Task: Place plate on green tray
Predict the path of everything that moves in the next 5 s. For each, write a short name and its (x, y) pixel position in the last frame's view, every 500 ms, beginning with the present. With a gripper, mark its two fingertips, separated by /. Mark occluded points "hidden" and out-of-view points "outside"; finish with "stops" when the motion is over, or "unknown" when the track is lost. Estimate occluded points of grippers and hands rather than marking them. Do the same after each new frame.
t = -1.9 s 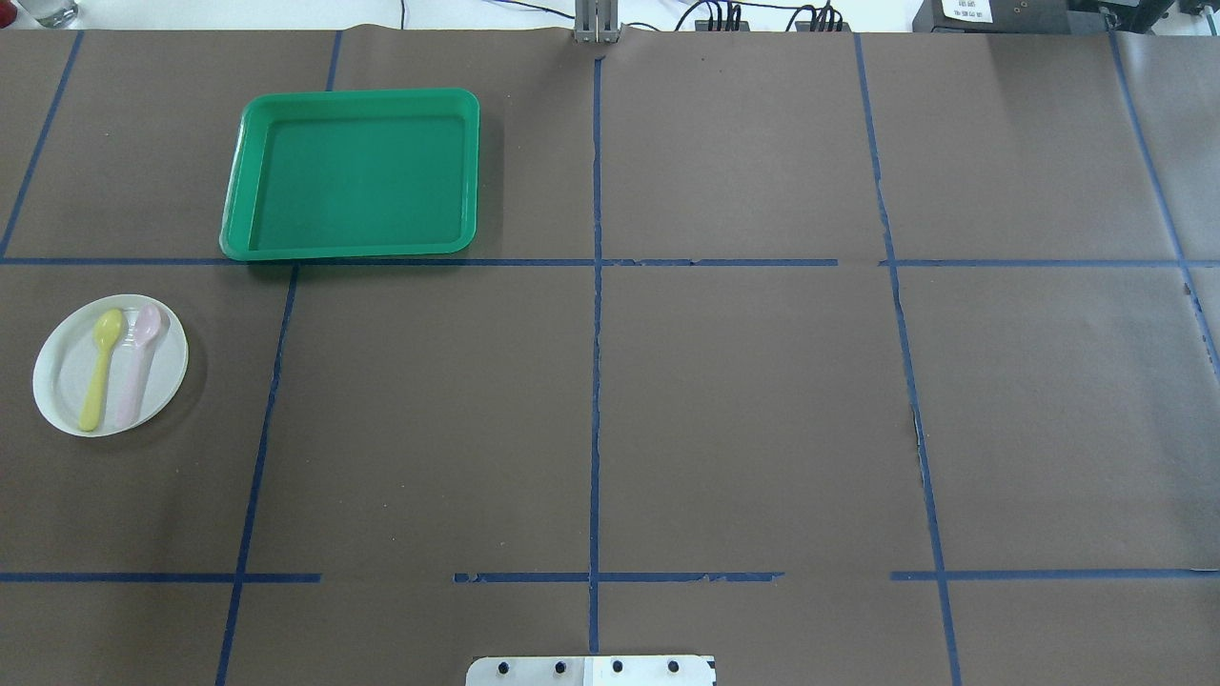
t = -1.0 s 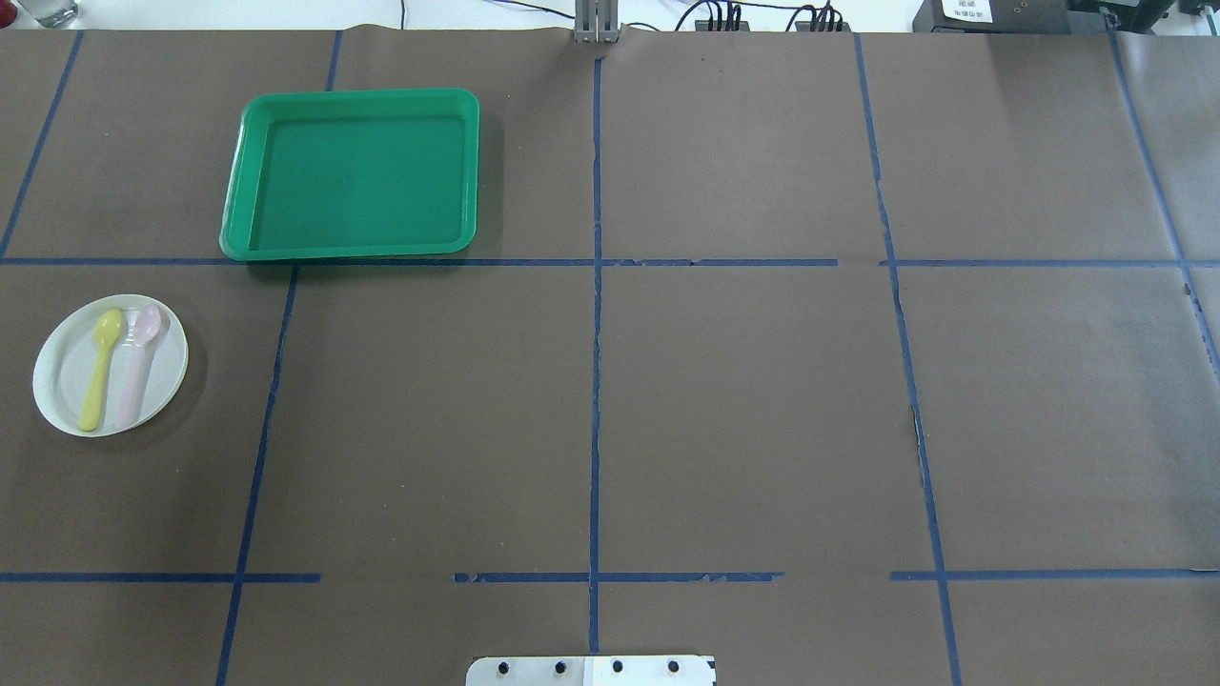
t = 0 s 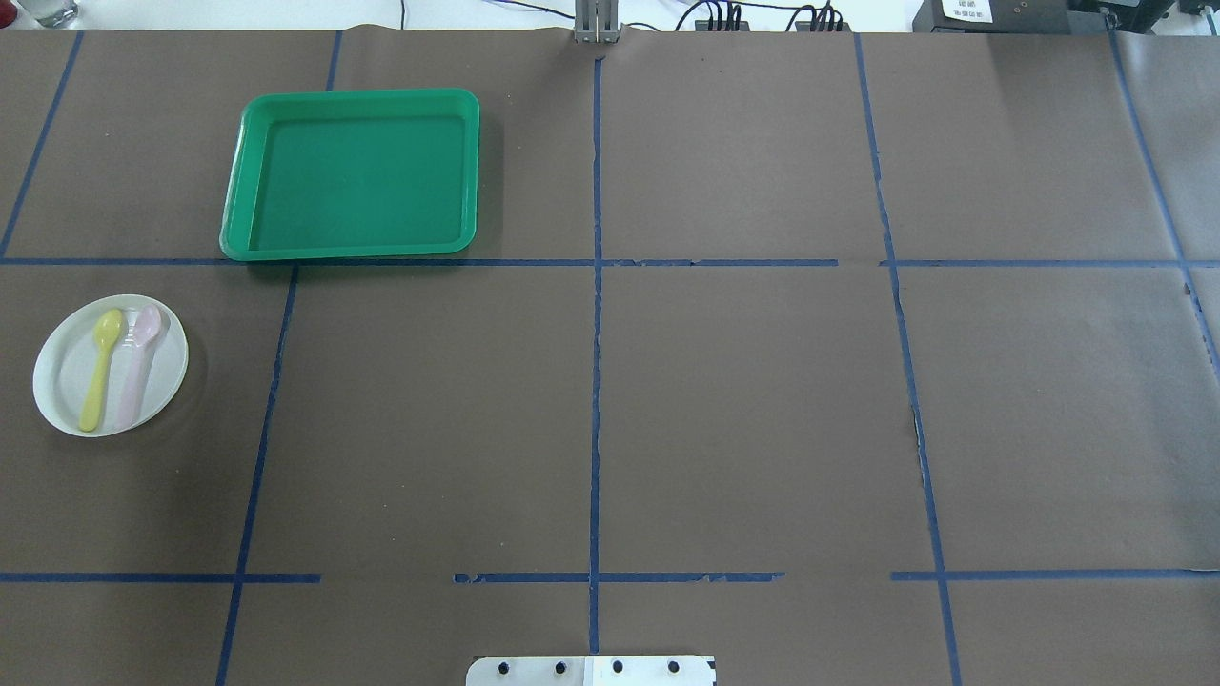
white plate: (111, 366) (111, 366) (111, 366) (111, 366) (111, 366) (114, 369) (100, 364) (91, 339) (125, 284) (190, 212) (245, 179)
yellow plastic spoon: (101, 368) (101, 368) (101, 368) (101, 368) (101, 368) (103, 369) (93, 365) (86, 343) (120, 288) (183, 216) (237, 183)
pink plastic spoon: (137, 362) (137, 362) (137, 362) (137, 362) (137, 362) (141, 367) (132, 365) (127, 340) (161, 282) (223, 206) (276, 172)
black robot gripper: outside (43, 338)/(4, 356) (67, 356)/(29, 366) (73, 365)/(35, 372) (63, 368)/(46, 373) (56, 364)/(49, 370) (35, 354)/(28, 360) (24, 334)/(16, 340) (59, 285)/(51, 291) (124, 218)/(118, 223) (181, 188)/(176, 194)

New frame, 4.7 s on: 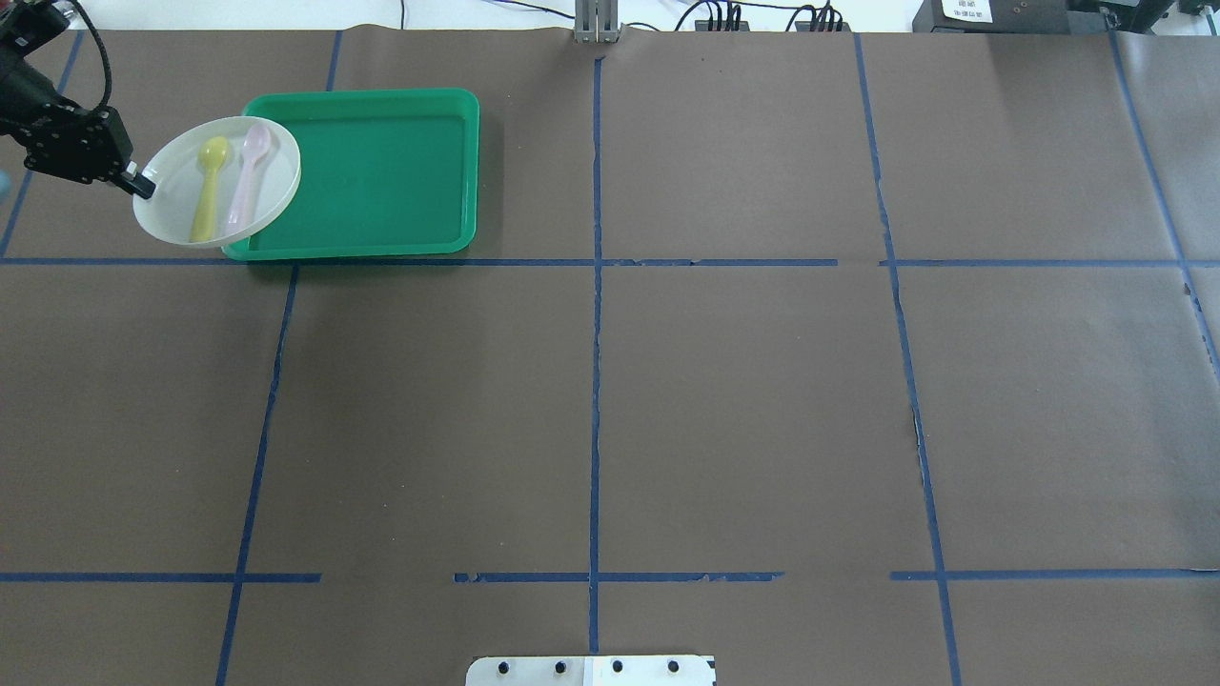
white plate: (217, 181) (266, 177) (315, 174) (348, 171) (360, 171) stops
yellow plastic spoon: (210, 185) (257, 182) (305, 179) (339, 177) (356, 177) stops
pink plastic spoon: (250, 173) (295, 170) (340, 168) (371, 165) (383, 164) stops
black robot gripper: (152, 189)/(147, 194) (203, 188)/(197, 194) (253, 187)/(248, 193) (288, 185)/(279, 193) (303, 181)/(286, 194) (308, 170)/(262, 196) (273, 132)/(215, 166) (181, 82)/(106, 103) (112, 80)/(25, 86) outside outside

